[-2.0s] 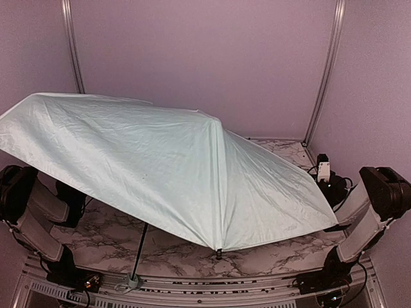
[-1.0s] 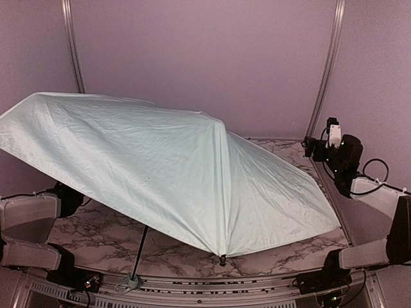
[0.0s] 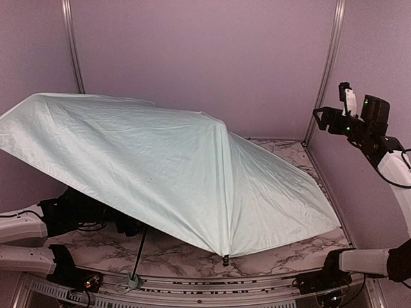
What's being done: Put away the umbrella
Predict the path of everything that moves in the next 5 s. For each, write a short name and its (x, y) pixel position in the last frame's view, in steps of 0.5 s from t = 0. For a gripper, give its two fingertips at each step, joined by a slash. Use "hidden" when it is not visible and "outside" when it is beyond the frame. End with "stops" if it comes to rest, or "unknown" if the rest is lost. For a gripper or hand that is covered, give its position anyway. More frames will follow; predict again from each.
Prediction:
mint green umbrella with black lining: (170, 176) (167, 176) (157, 101) (143, 77) (179, 80) (211, 80) (217, 82) (219, 83) stops
robot's left gripper: (146, 205)/(156, 220) (155, 209)/(156, 210) (166, 168)/(167, 168) (178, 126)/(178, 126) (201, 142)/(201, 142) (221, 148)/(221, 148) (226, 153)/(226, 153) (229, 154)/(229, 154) (230, 155)/(230, 155) stops
robot's right gripper: (313, 112)/(332, 115) (315, 111)/(332, 114) (331, 75)/(348, 80) (318, 99)/(328, 104) (222, 80)/(229, 87) (213, 56)/(219, 67) (218, 57)/(221, 64) (220, 56)/(222, 63) (219, 59)/(220, 62) (223, 59)/(225, 66) (222, 62)/(223, 64)

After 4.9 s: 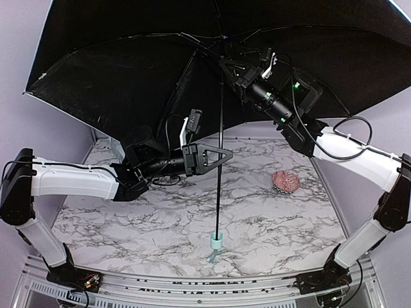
mint green umbrella with black lining: (220, 85) (220, 86) (214, 87) (208, 87) (199, 90) (200, 92) (199, 91) (207, 86) (212, 83) (220, 81) (222, 82)
robot's left gripper: (232, 155)/(232, 155) (229, 154)/(229, 154) (227, 168)/(227, 168) (218, 141)/(218, 141) (217, 148)/(218, 148) (217, 149)/(218, 149) (216, 147)/(223, 150) (215, 153)/(218, 154) (219, 156)/(219, 156) (220, 154)/(221, 155) (222, 155)/(223, 155)
robot's right gripper: (222, 62)/(223, 64) (220, 70)/(222, 72) (219, 88)/(223, 89) (212, 110)/(224, 111) (198, 85)/(213, 86) (204, 86)/(206, 87) (202, 87)/(205, 88) (211, 76)/(213, 77) (215, 73)/(220, 75) (218, 64)/(228, 68) (230, 56)/(243, 65)

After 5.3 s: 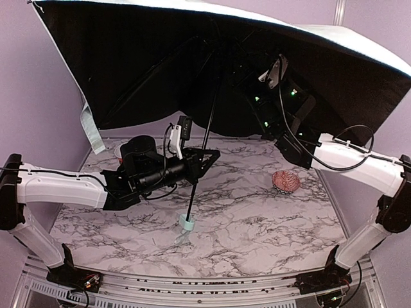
mint green umbrella with black lining: (218, 83) (217, 81) (217, 81) (220, 91) (239, 132) (228, 153) (222, 167) (265, 131) (301, 112) (295, 150) (288, 144)
robot's left gripper: (218, 153)/(219, 153) (218, 151)/(219, 151) (219, 151)/(220, 152) (215, 152)/(216, 152) (215, 157)/(216, 158) (214, 142)/(215, 143) (213, 153)/(215, 154) (205, 185)/(211, 194) (177, 184)/(181, 196) (198, 192)/(200, 212) (231, 202)/(231, 226)
robot's right gripper: (233, 59)/(245, 67) (220, 54)/(234, 63) (221, 58)/(224, 60) (216, 62)/(220, 63) (218, 80)/(222, 81) (198, 128)/(202, 127) (202, 138)/(206, 137) (259, 85)/(263, 86) (280, 73)/(282, 72) (261, 101)/(262, 99) (249, 93)/(250, 91)

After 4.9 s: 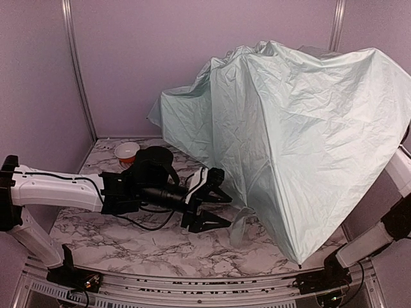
mint green umbrella with black lining: (289, 144) (284, 143) (286, 149) (276, 155) (270, 160) (286, 167) (283, 164) (284, 165) (287, 168) (292, 172) (269, 180)
robot's left gripper: (231, 201)/(230, 225) (233, 216)/(233, 218) (210, 201)/(211, 201) (203, 203)/(203, 203) (203, 207)/(204, 209) (186, 184)/(190, 209) (196, 162)/(204, 183) (198, 160)/(205, 174) (209, 181)/(210, 182) (202, 159)/(202, 159) (200, 151)/(200, 151)
robot's right gripper: (250, 93)/(251, 90) (245, 90)/(246, 88) (244, 109)/(245, 106) (234, 134)/(235, 131) (224, 133)/(226, 130) (244, 130)/(244, 126) (247, 107)/(247, 103) (247, 105)/(247, 101) (246, 107)/(247, 103) (239, 135)/(241, 131) (236, 151)/(237, 147)

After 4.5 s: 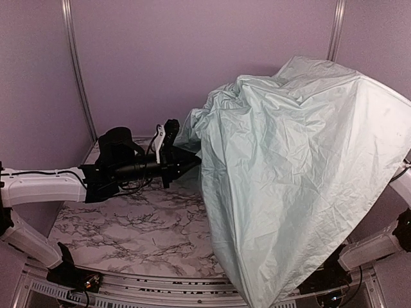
mint green umbrella with black lining: (292, 172) (269, 180) (246, 187) (224, 195) (226, 202) (226, 202) (227, 200) (225, 200) (225, 199) (220, 196) (221, 202)
robot's left gripper: (202, 159)/(202, 159) (200, 151)/(200, 151) (203, 171)/(204, 171) (193, 190)/(193, 190) (164, 190)/(176, 196) (172, 213)/(169, 242) (186, 229)/(182, 243) (178, 221)/(174, 242) (190, 225)/(184, 242) (197, 221)/(197, 222) (197, 215)/(197, 216)
robot's right gripper: (239, 135)/(241, 131) (236, 151)/(237, 147) (222, 170)/(223, 167) (220, 192)/(222, 189) (220, 204)/(221, 203) (218, 203)/(219, 202) (215, 203)/(216, 202) (215, 203)/(216, 201) (214, 203)/(215, 201) (213, 208)/(214, 206) (214, 213)/(215, 209)

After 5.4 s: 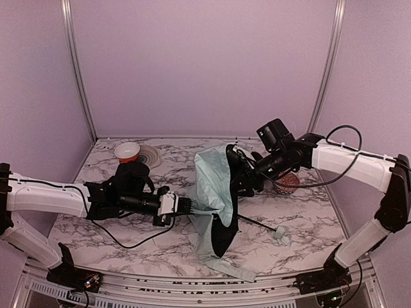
mint green umbrella with black lining: (223, 205) (219, 203) (217, 202) (215, 200) (216, 198) (217, 197) (215, 207) (214, 208) (213, 202) stops
robot's left gripper: (192, 212)/(192, 213) (191, 204)/(190, 204) (191, 202)/(191, 203) (190, 202)/(190, 203) (177, 203)/(178, 221) (176, 196)/(180, 213) (187, 207)/(188, 220) (180, 202)/(183, 220) (178, 200)/(179, 220) (189, 209)/(189, 210) (186, 211)/(186, 212)
robot's right gripper: (226, 194)/(230, 186) (227, 164)/(232, 152) (214, 196)/(214, 170) (213, 191)/(214, 188) (215, 180)/(216, 180) (223, 163)/(223, 163) (216, 172)/(216, 172) (204, 204)/(204, 203) (201, 202)/(201, 202) (201, 197)/(203, 185) (200, 151)/(209, 141)

